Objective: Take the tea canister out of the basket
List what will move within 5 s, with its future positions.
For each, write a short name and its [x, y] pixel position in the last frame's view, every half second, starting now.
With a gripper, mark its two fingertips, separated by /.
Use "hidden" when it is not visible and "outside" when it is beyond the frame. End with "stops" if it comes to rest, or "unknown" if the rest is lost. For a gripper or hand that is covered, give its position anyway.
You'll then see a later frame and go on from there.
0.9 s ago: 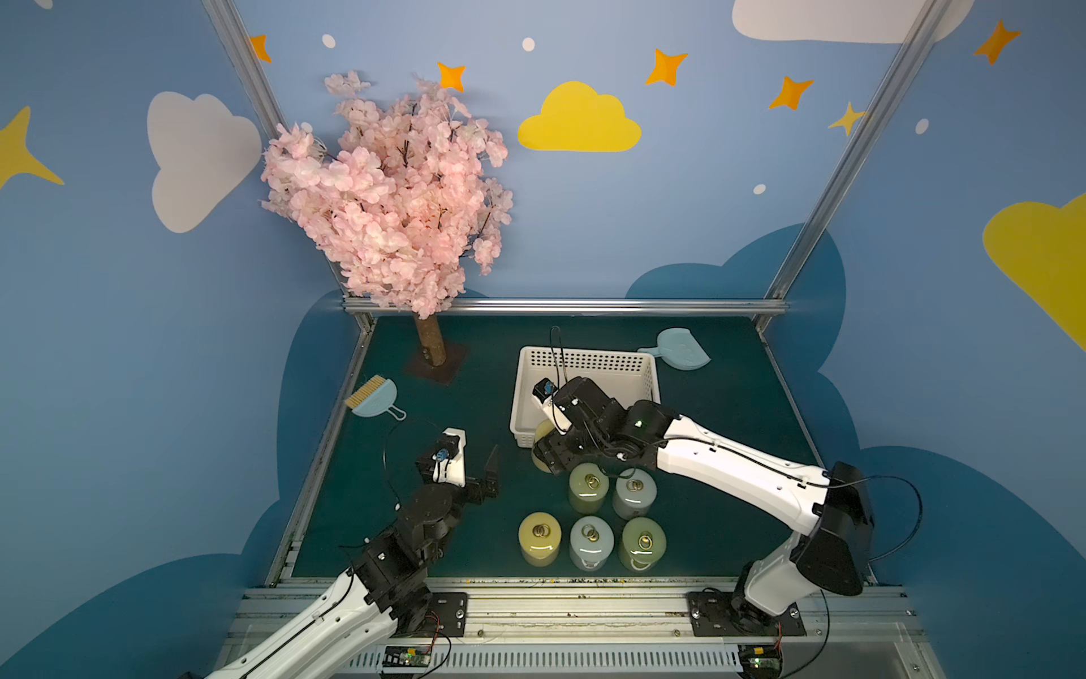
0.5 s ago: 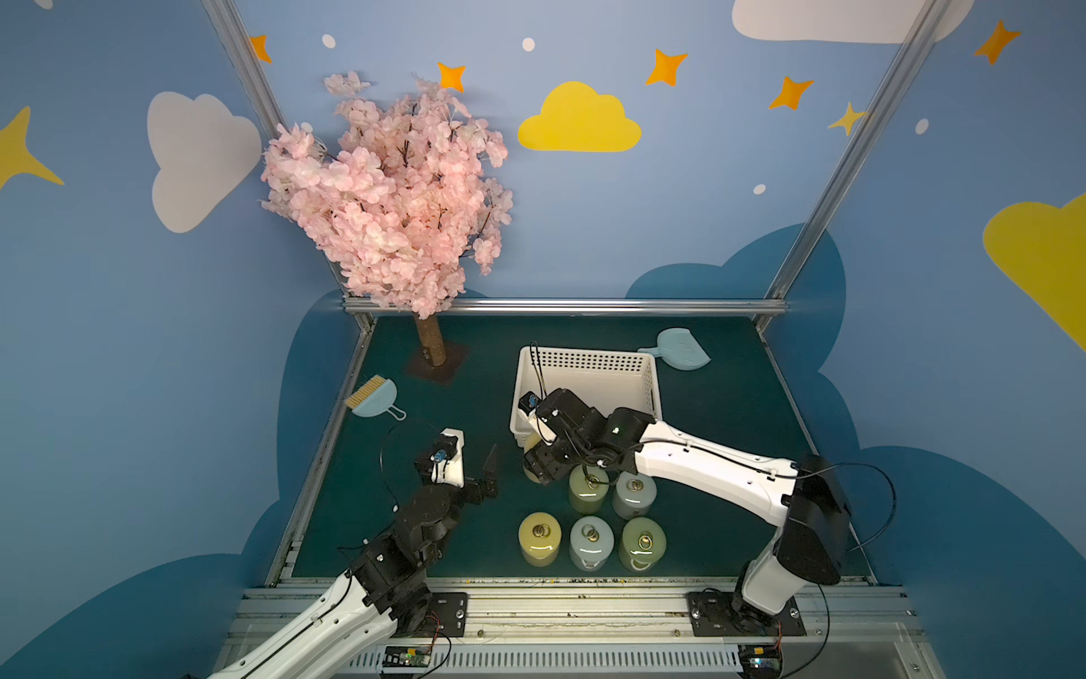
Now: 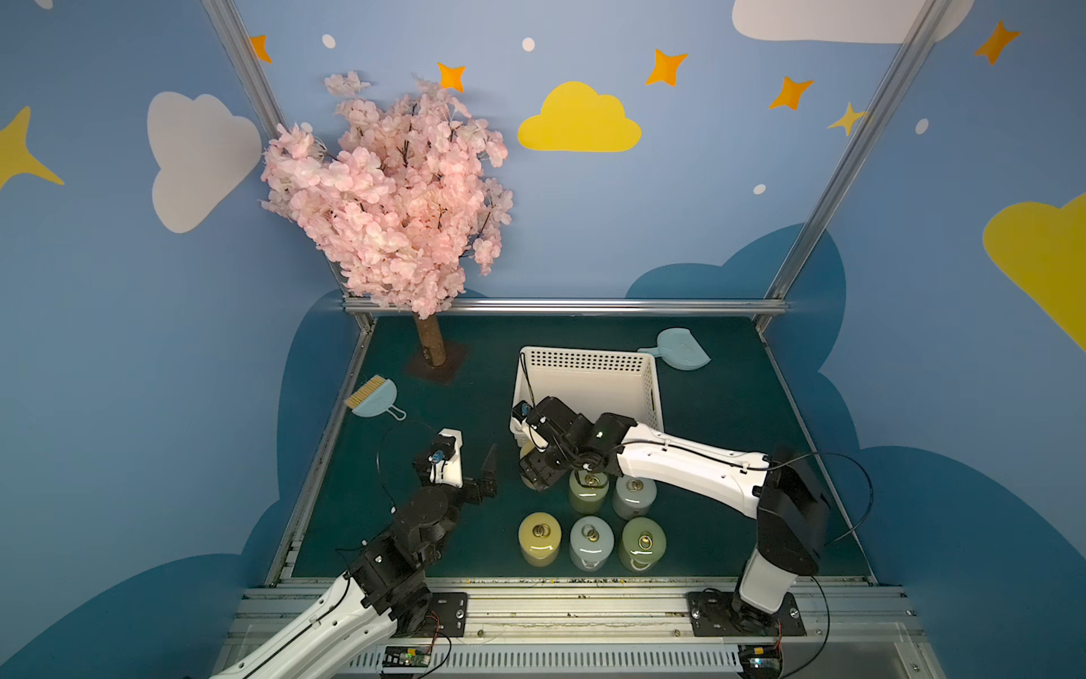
left gripper: [456, 438]/[494, 443] [456, 438]/[494, 443] [456, 438]/[494, 443] [456, 438]/[494, 443] [456, 438]/[494, 443] [456, 438]/[494, 443] [459, 438]/[497, 444] [466, 438]/[503, 446] [455, 431]/[493, 436] [431, 422]/[473, 422] [417, 416]/[458, 416]
right gripper: [528, 480]/[545, 453] [529, 489]/[546, 462] [529, 493]/[546, 465] [529, 495]/[547, 466] [528, 496]/[547, 465] [528, 497]/[548, 464] [540, 489]/[559, 455] [594, 471]/[617, 442] [653, 455]/[683, 434] [689, 444]/[723, 430] [696, 435]/[732, 425]

